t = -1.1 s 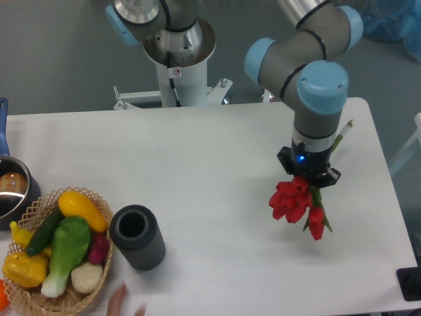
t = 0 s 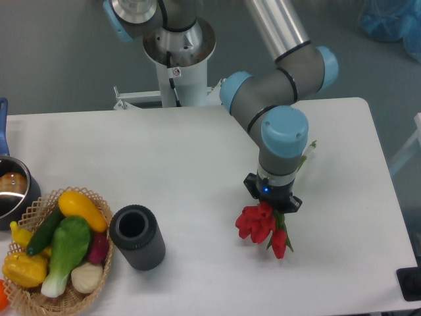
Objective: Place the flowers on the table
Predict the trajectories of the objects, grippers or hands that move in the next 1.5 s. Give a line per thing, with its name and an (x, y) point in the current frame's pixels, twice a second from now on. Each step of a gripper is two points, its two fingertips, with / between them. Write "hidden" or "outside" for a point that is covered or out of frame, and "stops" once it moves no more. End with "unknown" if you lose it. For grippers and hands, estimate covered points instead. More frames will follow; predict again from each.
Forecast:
bunch of red tulips: (272, 211) (264, 224) (264, 228) (264, 228)
gripper: (275, 209)/(271, 207) (268, 222)/(256, 215) (292, 219)/(258, 203) (330, 210)/(292, 197)

